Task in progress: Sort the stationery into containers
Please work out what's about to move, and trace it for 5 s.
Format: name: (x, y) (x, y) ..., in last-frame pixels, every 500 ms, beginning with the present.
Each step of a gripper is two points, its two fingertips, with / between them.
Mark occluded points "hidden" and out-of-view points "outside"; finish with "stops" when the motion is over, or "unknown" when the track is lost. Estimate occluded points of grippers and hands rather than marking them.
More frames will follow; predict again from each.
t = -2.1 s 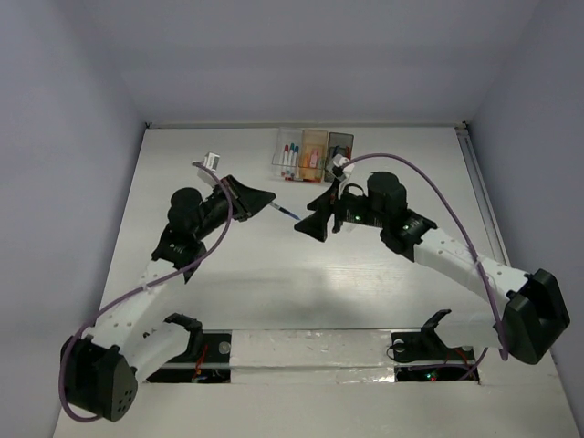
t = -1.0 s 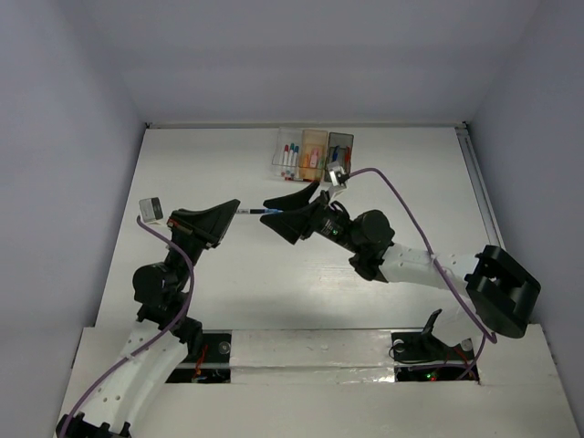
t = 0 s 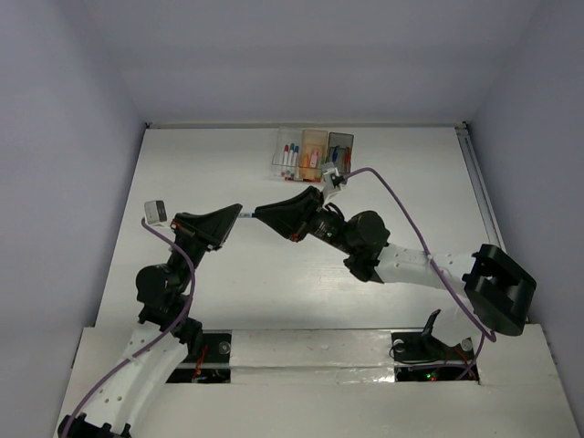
blue pen: (260, 215) (278, 228) (298, 242) (288, 244) (276, 246) (273, 244) (259, 220) (252, 220) stops
robot's left gripper: (239, 203)/(239, 203) (247, 207)/(252, 211) (267, 238)/(274, 251) (273, 259)/(276, 271) (276, 265)/(278, 274) (275, 261)/(275, 262) (266, 234)/(267, 235) (258, 233)/(259, 234) stops
robot's right gripper: (256, 208)/(256, 207) (279, 185)/(279, 184) (297, 233)/(297, 231) (285, 249)/(285, 248) (268, 248)/(268, 247) (263, 250)/(269, 238) (320, 214)/(324, 211) (346, 214)/(364, 216) (345, 222)/(357, 223) (346, 220)/(355, 220) (350, 222)/(354, 221)

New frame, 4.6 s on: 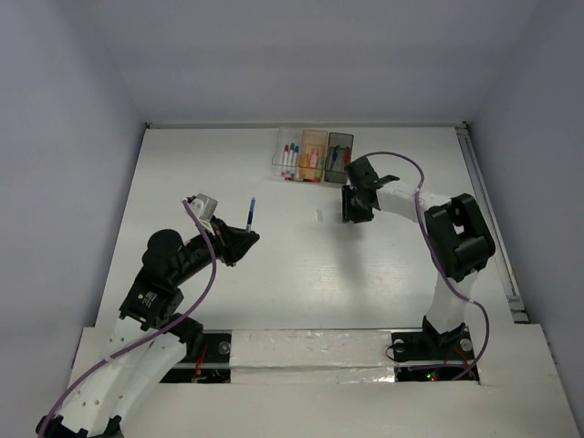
clear pen cap: (351, 225) (351, 225) (331, 206) (294, 189) (271, 184) (263, 186) (262, 185) (263, 184) (260, 188) (256, 193) (256, 197)
robot's right gripper: (346, 221)/(356, 221) (351, 221)/(354, 221) (340, 217)/(340, 217) (289, 174)/(289, 174) (271, 173)/(271, 172) (264, 177)/(265, 177) (263, 175)/(264, 175) (265, 174)/(265, 173) (262, 179)/(263, 179) (257, 187)/(257, 187) (257, 193)/(258, 193)

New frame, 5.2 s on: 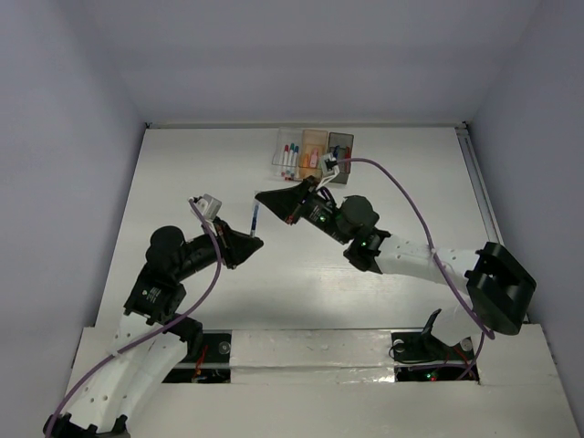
blue pen: (253, 225) (253, 237) (257, 240) (261, 242) (256, 226) (251, 210) (254, 211) (256, 213) (315, 159) (340, 147) (340, 146)
clear pen cap: (256, 200) (250, 209) (260, 213) (269, 217) (260, 201) (251, 185) (254, 185) (257, 187) (323, 134) (345, 124) (344, 126)
robot's left gripper: (260, 239)/(262, 239) (262, 247)/(263, 248) (264, 257)/(265, 258) (265, 255)/(267, 255) (267, 234)/(268, 235) (262, 221)/(263, 223) (266, 228)/(267, 230) (266, 227)/(267, 228) (251, 222)/(268, 237) (244, 220)/(267, 236) (244, 220)/(266, 236)
robot's right gripper: (256, 196)/(256, 196) (249, 209)/(249, 208) (261, 219)/(262, 219) (269, 219)/(270, 218) (264, 240)/(267, 237) (279, 245)/(284, 236) (255, 217)/(262, 205) (251, 212)/(251, 212) (306, 158)/(306, 158) (340, 145)/(341, 145) (339, 147)/(339, 147)

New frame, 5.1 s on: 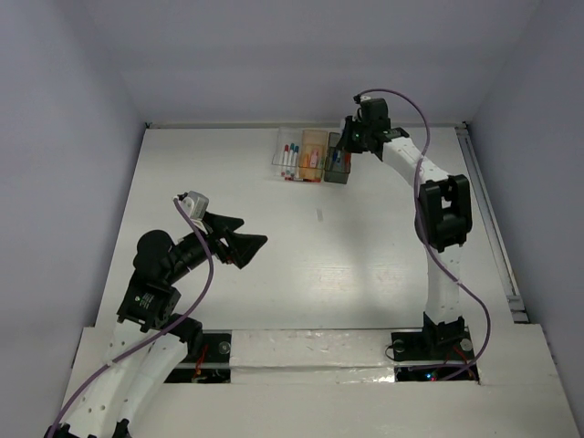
blue pen: (339, 146) (339, 158) (338, 160) hidden hidden hidden (337, 151) stops
clear pen cap: (343, 127) (341, 143) (340, 144) hidden hidden hidden (340, 138) stops
red pen: (303, 180) (303, 180) (303, 180) (303, 180) (303, 179) (303, 180) (302, 182) (303, 190) (298, 196) (293, 197) (282, 227)
robot's right gripper: (338, 147)/(339, 147) (337, 153)/(341, 153) (337, 154)/(343, 155) (294, 177)/(301, 174) (300, 188)/(313, 180) (298, 188)/(313, 178) (293, 183)/(310, 171) (304, 197)/(315, 189) (297, 197)/(305, 190) (291, 197)/(292, 196) (277, 226)/(277, 226)

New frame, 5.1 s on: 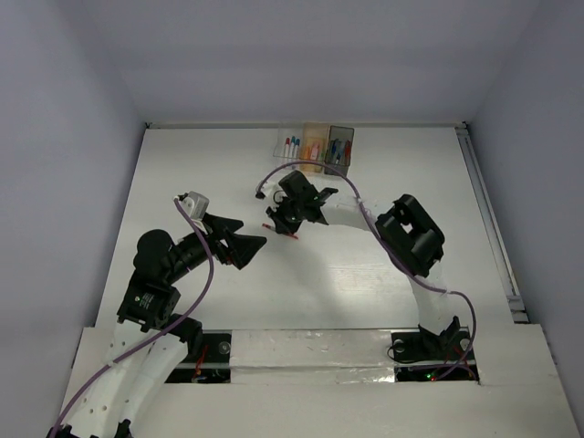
red pen: (280, 232) (287, 235) (287, 235) (287, 232) (287, 222) (286, 210) (283, 198) (281, 193) (287, 201) (293, 210) (302, 221)
robot's right gripper: (279, 231)/(279, 230) (287, 243)/(296, 231) (278, 256)/(292, 248) (275, 242)/(296, 236) (274, 226)/(299, 221) (277, 215)/(296, 213) (261, 188)/(261, 188) (269, 190)/(269, 190) (270, 199)/(270, 199) (280, 210)/(281, 210) (295, 222)/(311, 218)

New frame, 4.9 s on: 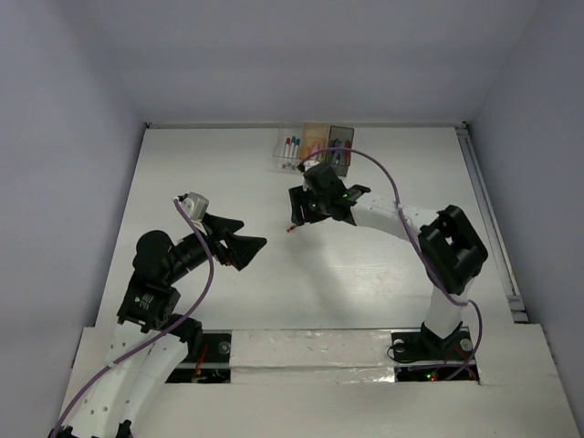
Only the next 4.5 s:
red pen: (302, 221) (302, 221) (300, 215) (298, 209) (297, 208) (297, 209) (294, 211) (265, 206) (253, 207) (247, 215)
robot's left gripper: (244, 222)/(266, 238) (244, 222)/(266, 238) (244, 222)/(266, 238) (244, 222)/(266, 238) (244, 222)/(266, 238) (244, 222)/(266, 236) (245, 222)/(266, 233) (249, 224)/(263, 231) (249, 224)/(260, 228) (250, 224)/(256, 226)
robot's right gripper: (293, 219)/(308, 215) (292, 228)/(313, 225) (291, 214)/(310, 212) (294, 209)/(303, 207) (299, 207)/(301, 206) (296, 206)/(298, 205) (294, 210)/(294, 210) (262, 193)/(262, 193) (251, 199)/(251, 199) (245, 207)/(245, 207)

